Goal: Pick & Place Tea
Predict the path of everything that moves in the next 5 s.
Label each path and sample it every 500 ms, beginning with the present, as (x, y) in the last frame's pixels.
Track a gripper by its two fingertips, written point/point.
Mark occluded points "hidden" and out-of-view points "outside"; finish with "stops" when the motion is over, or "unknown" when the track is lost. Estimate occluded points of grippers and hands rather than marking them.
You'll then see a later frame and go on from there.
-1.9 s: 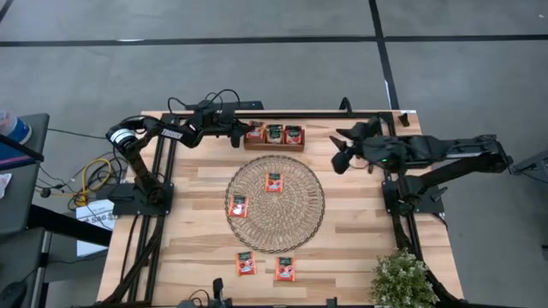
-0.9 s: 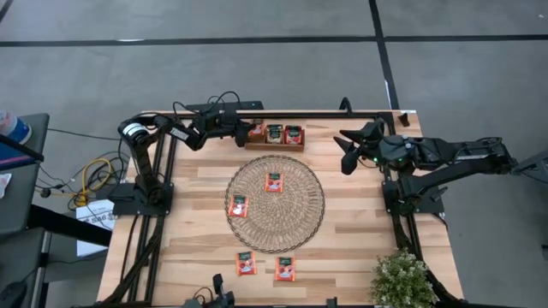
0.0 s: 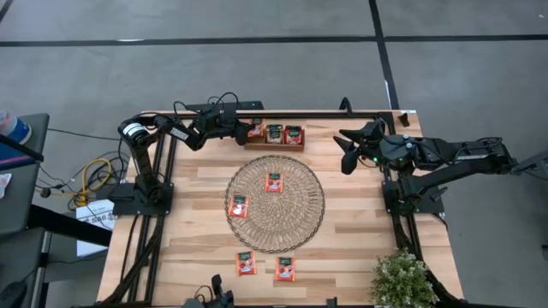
robot's left gripper: (256, 125)/(256, 125) (255, 124)/(256, 125) (256, 122)/(257, 125) (251, 120)/(251, 123) (260, 163)/(260, 167) (272, 175)/(273, 180) (276, 172)/(276, 177) stops
robot's right gripper: (335, 137)/(339, 131) (334, 137)/(339, 131) (334, 138)/(338, 132) (335, 137)/(339, 132) (340, 139)/(345, 134) (341, 150)/(344, 144) (341, 153)/(343, 146) (341, 153)/(343, 147) (347, 159)/(348, 152) (345, 157)/(347, 151) (351, 155)/(351, 149)

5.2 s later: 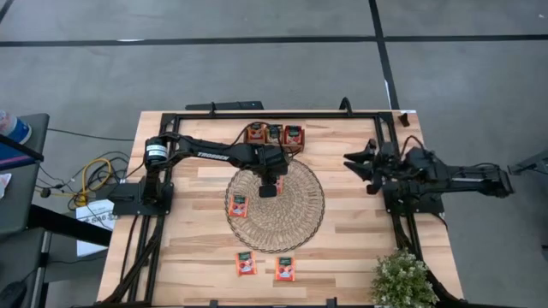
robot's left gripper: (276, 173)/(276, 178) (280, 170)/(280, 175) (278, 172)/(278, 177) (279, 172)/(279, 177) (278, 169)/(278, 174) (275, 171)/(275, 176) (275, 175)/(275, 178) (280, 171)/(280, 171) (277, 172)/(277, 172) (282, 166)/(282, 166) (280, 165)/(280, 165)

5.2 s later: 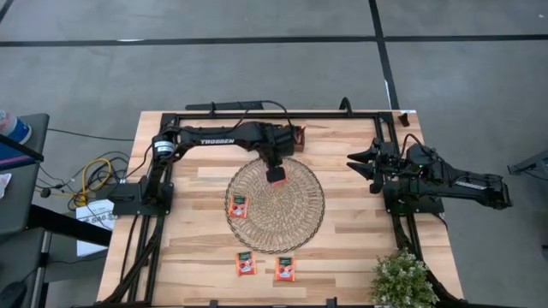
orange tea packet: (277, 176) (277, 176) (277, 176) (277, 176) (277, 175) (275, 166) (273, 147) (273, 134) hidden hidden hidden
robot's left gripper: (279, 162)/(279, 162) (277, 161)/(279, 170) (274, 163)/(276, 172) (274, 167)/(276, 176) (275, 170)/(276, 173) (276, 166)/(276, 166) (267, 135)/(267, 135) (260, 119)/(260, 119) (259, 125)/(259, 125) stops

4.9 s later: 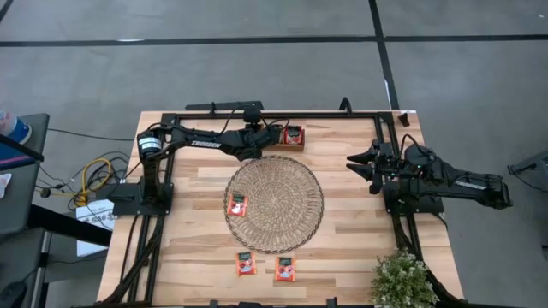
robot's left gripper: (257, 125)/(257, 125) (259, 127)/(259, 127) (257, 129)/(257, 129) (257, 128)/(257, 131) (256, 118)/(256, 125) (241, 101)/(245, 108) (230, 163)/(234, 171) (236, 188)/(236, 197) (245, 192)/(244, 200) stops

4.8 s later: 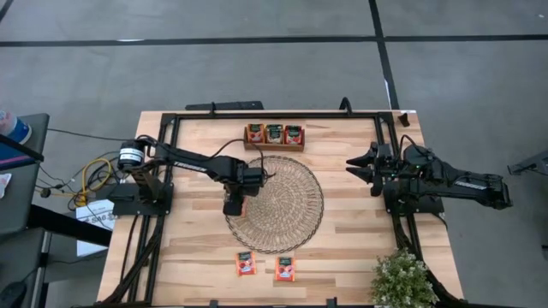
orange tea packet: (237, 205) (237, 205) (237, 204) (238, 204) (238, 203) (240, 200) (238, 198) (237, 190) hidden (253, 127) (254, 130)
robot's left gripper: (242, 192)/(240, 200) (242, 191)/(240, 199) (238, 192)/(237, 199) (239, 192)/(238, 199) (239, 194)/(239, 197) (242, 190)/(242, 193) (238, 188)/(238, 188) (241, 177)/(241, 177) (249, 139)/(249, 139) (251, 120)/(251, 120) (251, 126)/(251, 126)

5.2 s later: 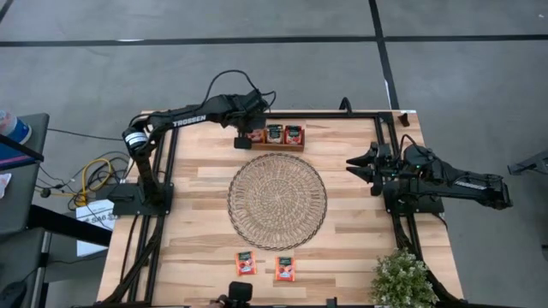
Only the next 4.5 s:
robot's left gripper: (252, 125)/(252, 125) (253, 130)/(253, 130) (250, 126)/(250, 126) (249, 129)/(249, 129) (251, 127)/(251, 127) (251, 127)/(251, 127) (248, 124)/(248, 124) (250, 126)/(250, 127) (247, 121)/(246, 124) (250, 158)/(251, 160)

